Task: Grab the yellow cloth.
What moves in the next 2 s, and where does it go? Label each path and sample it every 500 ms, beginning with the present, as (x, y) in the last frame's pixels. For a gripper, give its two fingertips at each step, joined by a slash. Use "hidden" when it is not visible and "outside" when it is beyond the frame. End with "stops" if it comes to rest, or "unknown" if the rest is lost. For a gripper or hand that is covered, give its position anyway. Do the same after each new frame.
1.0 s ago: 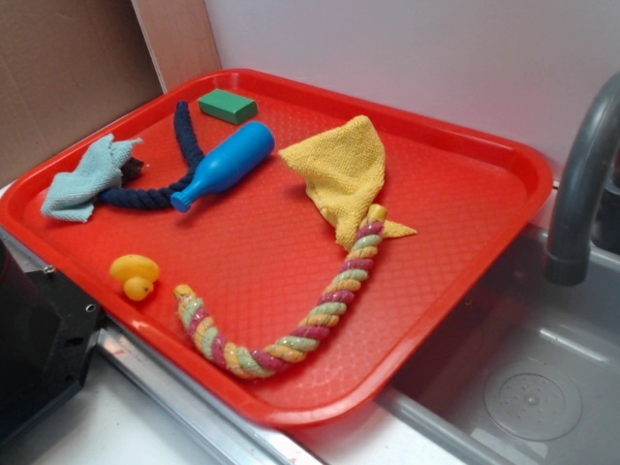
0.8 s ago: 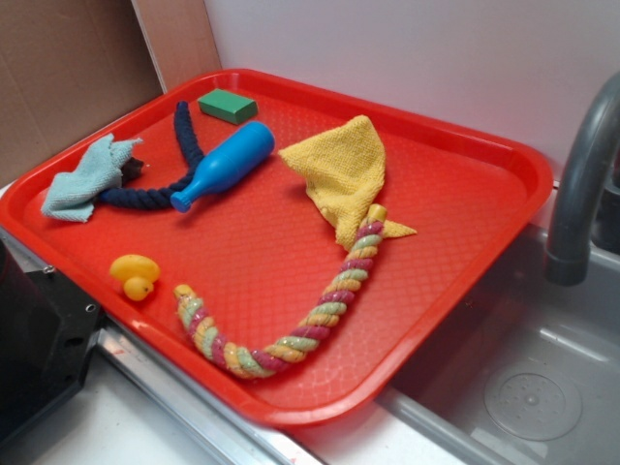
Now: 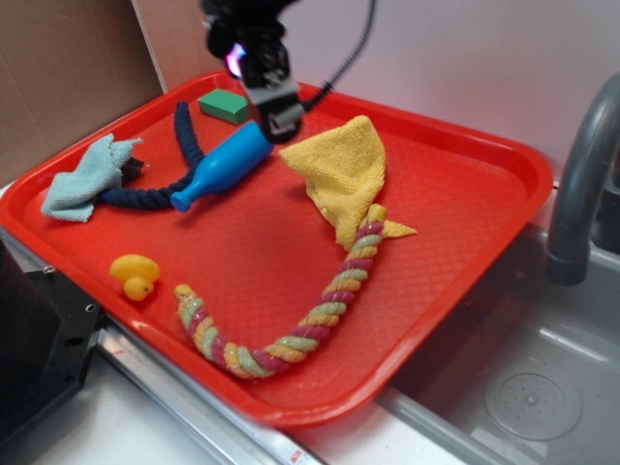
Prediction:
yellow cloth: (343, 174) (343, 174) (343, 179) (329, 176) (289, 157)
robot's right gripper: (260, 73)/(291, 118) (341, 103)/(358, 141) (350, 154)/(364, 186) (338, 162)/(346, 183) (226, 79)/(239, 88)

